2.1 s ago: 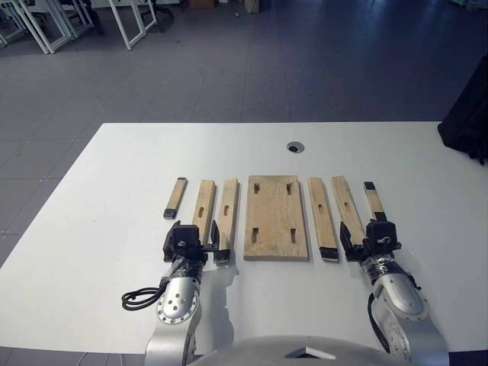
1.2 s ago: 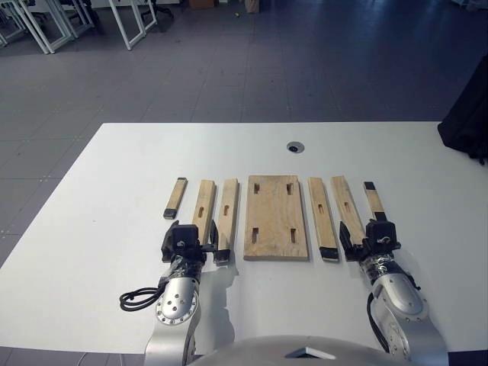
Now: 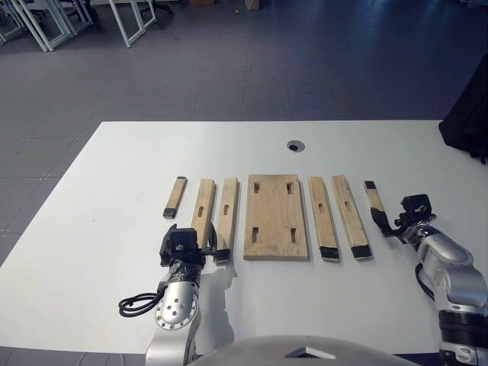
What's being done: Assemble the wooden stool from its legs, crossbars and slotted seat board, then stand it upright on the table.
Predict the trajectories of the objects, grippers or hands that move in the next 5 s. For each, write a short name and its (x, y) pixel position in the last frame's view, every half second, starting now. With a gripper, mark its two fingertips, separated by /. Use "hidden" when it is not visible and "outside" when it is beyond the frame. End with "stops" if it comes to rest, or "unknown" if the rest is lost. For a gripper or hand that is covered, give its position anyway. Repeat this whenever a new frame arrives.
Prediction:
short wooden crossbar with black ends: (375, 201) (374, 202) (347, 186) (302, 158) (258, 131) (248, 146) (230, 143) (167, 140) (186, 182) (192, 194) (189, 199)
left gripper: (176, 223)/(210, 223) (176, 222)/(210, 222) (192, 194)/(220, 193) (219, 147)/(236, 146) (246, 101)/(252, 99) (230, 119)/(248, 119) (222, 124)/(229, 125) (156, 121)/(163, 122) (176, 160)/(187, 165) (182, 172)/(193, 179) (177, 178)/(188, 183)
right gripper: (371, 207)/(404, 201) (369, 214)/(383, 208) (345, 203)/(353, 197) (308, 181)/(317, 173) (271, 159)/(281, 149) (262, 172)/(273, 161) (263, 175)/(278, 162) (271, 187)/(295, 169) (275, 204)/(304, 186) stops

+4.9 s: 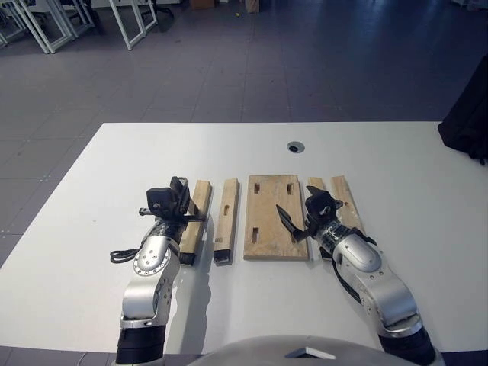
short wooden crossbar with black ends: (188, 199) (193, 198) (193, 197) (195, 196) (197, 196) (197, 196) (194, 197) (173, 123) (183, 80) (239, 80) (260, 82)
slotted wooden stool leg: (195, 223) (202, 223) (203, 222) (204, 222) (204, 222) (204, 222) (204, 222) (201, 153) (227, 108) (297, 101) (314, 107)
left gripper: (176, 178)/(187, 182) (182, 180)/(193, 184) (169, 138)/(187, 137) (166, 101)/(191, 101) (169, 69)/(201, 72) (172, 222)/(207, 224) (178, 249)/(208, 252) (183, 186)/(208, 185) (204, 153)/(224, 150) (250, 163)/(264, 164) (236, 164)/(250, 169)
right gripper: (276, 204)/(306, 186) (277, 202)/(307, 184) (277, 203)/(307, 185) (278, 203)/(308, 186) (279, 204)/(310, 188) (283, 204)/(313, 189) (281, 207)/(311, 191) (282, 182)/(314, 170) (283, 153)/(305, 148) (282, 116)/(280, 126) (288, 112)/(283, 123)

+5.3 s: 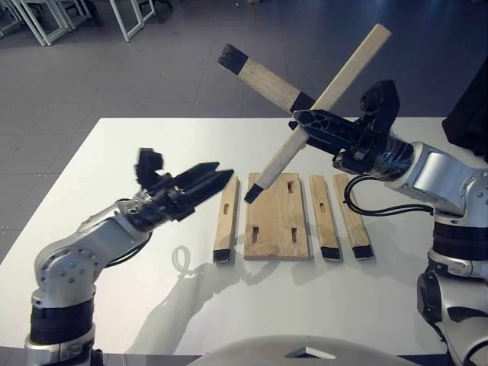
short wooden crossbar with black ends: (267, 83) (323, 65) (308, 118) (280, 163) (275, 174) (273, 174) (273, 172) (275, 170) (283, 172) (283, 173) (279, 173)
slotted wooden stool leg: (317, 113) (354, 86) (339, 130) (314, 169) (312, 178) (311, 178) (310, 175) (311, 173) (320, 176) (320, 177) (316, 175)
slotted wooden stool leg: (351, 217) (351, 217) (351, 217) (351, 217) (351, 217) (351, 217) (351, 217) (351, 217) (351, 217) (351, 217) (340, 206)
slotted wooden seat board: (275, 217) (273, 220) (266, 235) (262, 244) (262, 244) (262, 243) (262, 241) (263, 240) (268, 241) stops
left gripper: (219, 163)/(233, 171) (239, 205)/(254, 233) (233, 218)/(241, 252) (230, 224)/(235, 258) (230, 225)/(236, 259) (231, 225)/(236, 258) (231, 225)/(236, 257) (231, 224)/(237, 256) (233, 224)/(241, 255) (224, 209)/(241, 233) (214, 181)/(239, 198)
right gripper: (293, 114)/(289, 124) (328, 91)/(334, 91) (316, 140)/(324, 134) (295, 182)/(305, 173) (291, 197)/(303, 184) (306, 138)/(319, 129) (324, 61)/(341, 57) (336, 6)/(355, 5) (337, 63)/(363, 63) (354, 175)/(387, 176) (337, 228)/(363, 222)

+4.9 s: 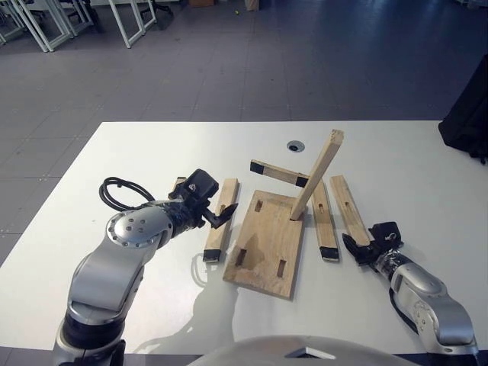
short wooden crossbar with black ends: (279, 173) (279, 173) (279, 173) (279, 173) (279, 173) (279, 173) (276, 179) (274, 185) stops
slotted wooden stool leg: (316, 175) (316, 175) (316, 175) (316, 175) (316, 175) (316, 175) (311, 173) (305, 171) (308, 170) stops
slotted wooden stool leg: (351, 217) (297, 163) (244, 109) (219, 114) (213, 159) (151, 101) (159, 121) (167, 141) (187, 168) (210, 197) (223, 187)
slotted wooden seat board: (267, 244) (267, 244) (267, 244) (267, 244) (267, 244) (267, 244) (280, 250) (293, 256) (297, 256) (299, 255) (300, 253)
left gripper: (212, 187)/(238, 204) (221, 159)/(241, 173) (230, 132)/(244, 143) (236, 128)/(239, 135) (240, 138)/(227, 143) (168, 89)/(174, 86) (183, 111)/(187, 115) (198, 134)/(201, 144) (212, 162)/(216, 174) (227, 191)/(232, 203) (238, 180)/(243, 189)
right gripper: (342, 233)/(369, 229) (317, 207)/(340, 196) (292, 181)/(311, 163) (290, 170)/(300, 151) (304, 170)/(302, 153) (284, 262)/(297, 235) (304, 263)/(313, 235) (323, 264)/(328, 236) (326, 262)/(330, 234) (326, 259)/(328, 231) (326, 259)/(326, 231)

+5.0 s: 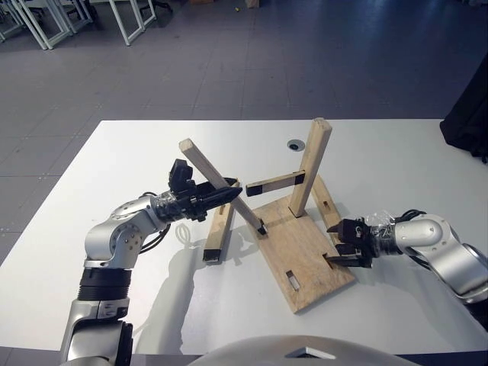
short wooden crossbar with black ends: (275, 183) (275, 183) (274, 183) (278, 179) (280, 178) (282, 179) (284, 179) (286, 178) (284, 174) (282, 170) (285, 167)
slotted wooden stool leg: (310, 168) (308, 167) (309, 168) (312, 166) (316, 166) (318, 167) (320, 167) (322, 166) (318, 162) (315, 158) (319, 156)
slotted wooden stool leg: (223, 187) (226, 187) (230, 188) (238, 181) (243, 179) (247, 178) (249, 178) (251, 176) (250, 172) (249, 169) (251, 164)
slotted wooden seat board: (300, 253) (300, 252) (298, 252) (298, 249) (297, 247) (297, 247) (297, 247) (298, 245) (295, 240) (293, 236) (294, 232)
left gripper: (238, 180)/(243, 189) (240, 181)/(246, 191) (244, 183)/(251, 195) (250, 177)/(258, 189) (255, 175)/(263, 188) (259, 175)/(266, 190) (260, 175)/(268, 190) (261, 174)/(270, 188) (261, 170)/(268, 185) (260, 167)/(266, 181) (242, 133)/(251, 153)
right gripper: (326, 259)/(326, 231) (326, 256)/(326, 229) (324, 257)/(326, 229) (323, 258)/(324, 230) (314, 243)/(319, 217) (294, 205)/(303, 185) (258, 146)/(269, 140) (260, 178)/(271, 172) (283, 206)/(291, 198) (306, 233)/(310, 224) (291, 260)/(295, 251)

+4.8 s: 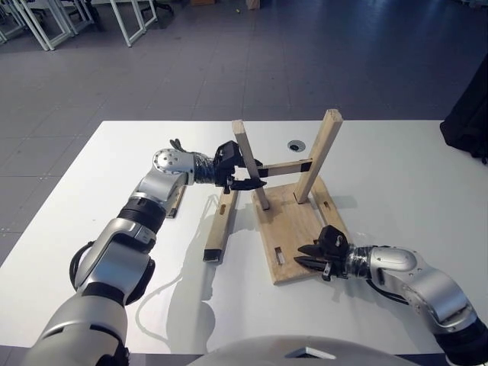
short wooden crossbar with black ends: (175, 197) (175, 197) hidden hidden (175, 197) (176, 197) (185, 192) (228, 167) (238, 160) (242, 159) (253, 161)
left gripper: (262, 164)/(267, 183) (210, 87)/(228, 108) (238, 0)/(272, 2) (231, 81)/(255, 84) (129, 166)/(158, 166) (156, 208)/(179, 208) (174, 201)/(187, 204) (213, 184)/(229, 190) (222, 179)/(238, 185) (225, 177)/(242, 184) (236, 179)/(252, 186)
right gripper: (294, 259)/(297, 249) (287, 263)/(291, 254) (287, 264)/(291, 254) (283, 248)/(289, 240) (282, 196)/(290, 192) (282, 199)/(290, 195) (275, 191)/(283, 188) (242, 167)/(250, 165) (241, 162)/(249, 160) (243, 159)/(252, 157) (235, 146)/(247, 144)

